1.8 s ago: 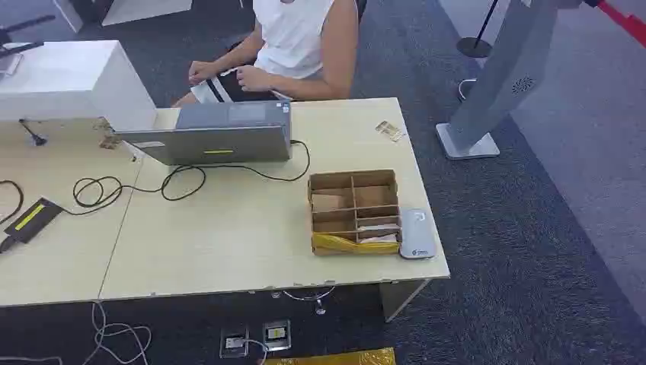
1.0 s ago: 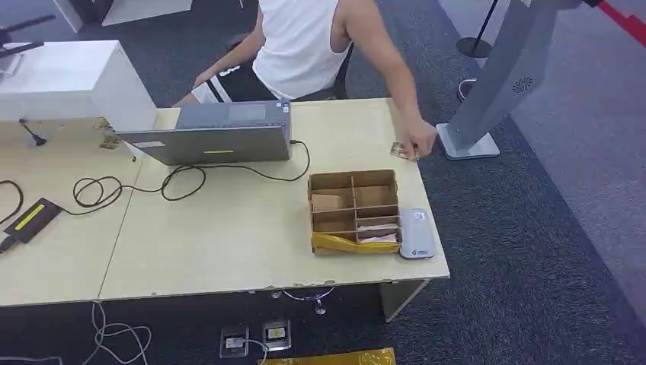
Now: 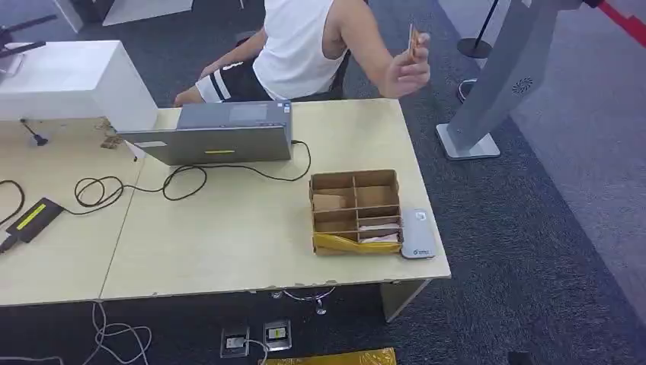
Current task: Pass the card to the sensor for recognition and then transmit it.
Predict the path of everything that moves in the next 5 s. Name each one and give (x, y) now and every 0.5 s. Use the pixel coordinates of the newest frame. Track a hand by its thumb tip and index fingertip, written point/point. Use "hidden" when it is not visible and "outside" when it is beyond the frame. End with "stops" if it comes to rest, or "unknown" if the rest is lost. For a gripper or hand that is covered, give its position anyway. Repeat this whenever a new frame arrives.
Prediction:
small gold card: (413, 42) (427, 60) (442, 78) (447, 99) (439, 124) (432, 149) (427, 150) (424, 148) (429, 165) (449, 201) (463, 232)
human hand on the left: (205, 76)/(199, 80) (201, 80)/(194, 84) (196, 85)/(190, 89) stops
human hand on the right: (414, 51)/(425, 37) (425, 63)/(436, 54) (436, 75)/(447, 70) (438, 92)/(449, 89) (424, 115)/(435, 113) (410, 138)/(421, 137) (408, 144)/(418, 141) (389, 123)/(395, 118) (304, 32)/(296, 25) (285, 16)/(280, 11) (268, 3)/(265, 0)
five-fingered robot hand: outside outside outside (582, 163)/(605, 153) (520, 147)/(534, 124) (457, 130)/(463, 95) (433, 135)/(439, 111) (422, 146)/(429, 134) (430, 163)/(435, 149) (447, 201)/(455, 189) (460, 232)/(469, 222)

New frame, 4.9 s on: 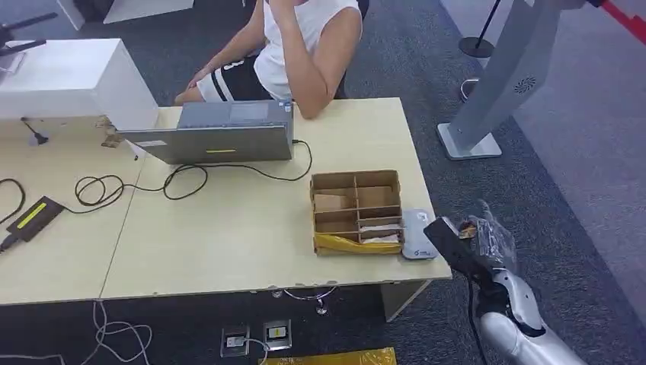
small gold card: (464, 231) (456, 236) (449, 239) (440, 232) (429, 236) (418, 240) (414, 238) (433, 211) (445, 181) (443, 162) (433, 147)
gray card reader: (418, 234) (418, 234) (418, 234) (418, 234) (420, 233) (423, 233) (427, 232) (434, 232) (426, 238) stops
human hand on the right: (271, 3)/(268, 0) (258, 5)/(253, 2) (253, 6)/(246, 2) (271, 4)/(266, 0) (268, 6)/(263, 2) (266, 8)/(259, 3) (266, 8)/(259, 3) (358, 78)/(364, 88) (403, 199)/(424, 208) (417, 188)/(436, 189) (420, 149)/(433, 144)
five-fingered robot hand: (461, 231)/(470, 221) (454, 237)/(462, 226) (447, 240)/(454, 229) (438, 234)/(446, 222) (425, 237)/(433, 226) (413, 241)/(421, 230) (408, 240)/(417, 230) (428, 214)/(438, 201) (437, 180)/(448, 170) (435, 160)/(445, 148) (430, 144)/(439, 129)

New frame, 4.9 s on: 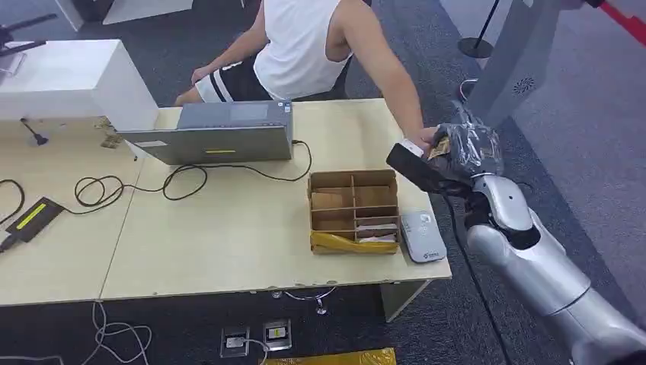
small gold card: (440, 149) (405, 139) (370, 129) (346, 129) (342, 133) stops
human hand on the right: (426, 151)/(439, 145) (398, 138)/(409, 138) (371, 125)/(379, 131) (354, 131)/(364, 142) (345, 153)/(354, 163) (340, 160)/(346, 166) stops
five-fingered robot hand: (432, 146)/(440, 133) (423, 137)/(434, 110) (413, 127)/(428, 87) (398, 138)/(406, 90) (367, 196)/(371, 142) (358, 238)/(365, 177) (362, 247)/(372, 187) (366, 248)/(377, 193) (369, 248)/(383, 199) (368, 244)/(380, 197) (371, 241)/(380, 204)

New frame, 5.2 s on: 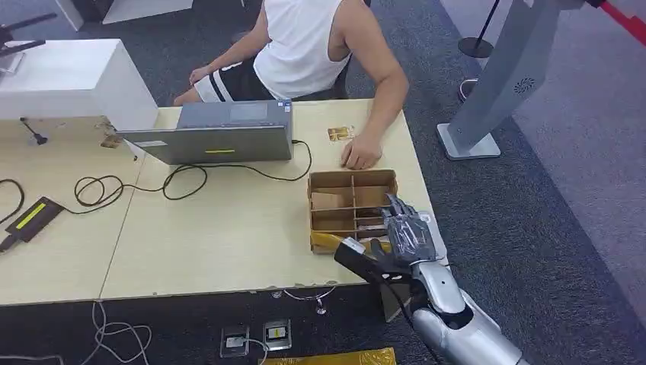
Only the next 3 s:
human hand on the right: (341, 161)/(347, 167) (341, 162)/(347, 167) (341, 162)/(347, 167) (341, 162)/(347, 167) (342, 162)/(347, 167) (354, 150)/(361, 159) (365, 135)/(377, 147)
five-fingered robot hand: (374, 240)/(381, 211) (368, 236)/(373, 225) (373, 219)/(378, 207) (377, 202)/(383, 189) (382, 169)/(389, 157) (384, 149)/(392, 135) (385, 113)/(393, 98)

